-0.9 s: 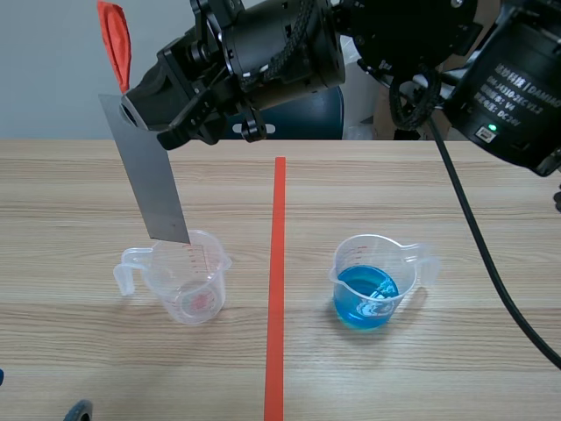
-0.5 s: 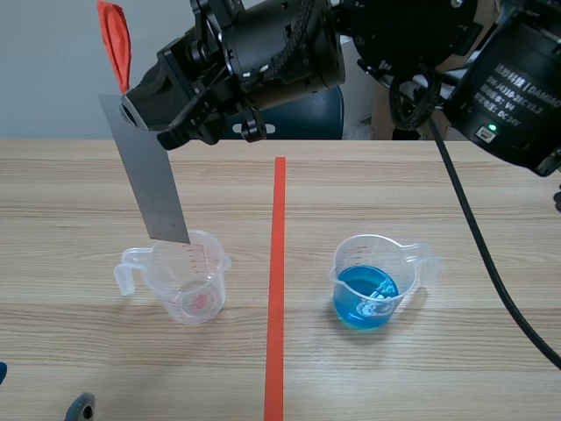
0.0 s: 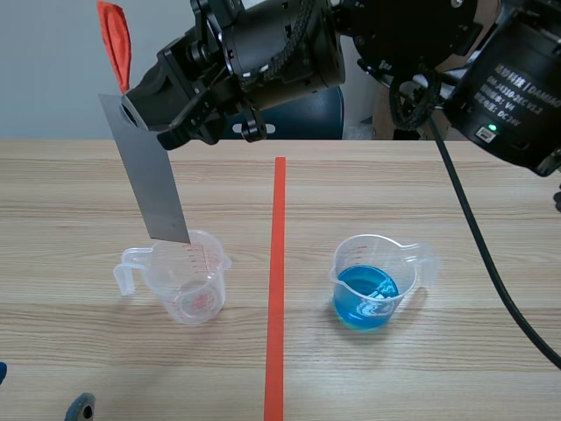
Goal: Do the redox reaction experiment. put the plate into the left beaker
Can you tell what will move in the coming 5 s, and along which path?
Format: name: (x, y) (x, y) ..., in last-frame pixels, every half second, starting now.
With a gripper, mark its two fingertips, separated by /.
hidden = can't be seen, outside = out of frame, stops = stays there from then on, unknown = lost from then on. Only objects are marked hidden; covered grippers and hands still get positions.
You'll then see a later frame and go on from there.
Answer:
metal plate with red loop: (146, 158) (150, 158) (153, 159) (163, 165) (173, 185) (177, 210) (181, 218) (184, 222) (189, 232) (188, 241) (192, 236)
robot's right gripper: (133, 106)/(134, 105) (134, 107)/(135, 106) (139, 109)/(140, 108) (155, 116)/(156, 115) (163, 133)/(164, 132) (167, 159)/(168, 158) (171, 186)/(172, 185) (174, 190)/(175, 189) (178, 201)/(179, 199) (177, 211)/(178, 210) (163, 245)/(198, 181)

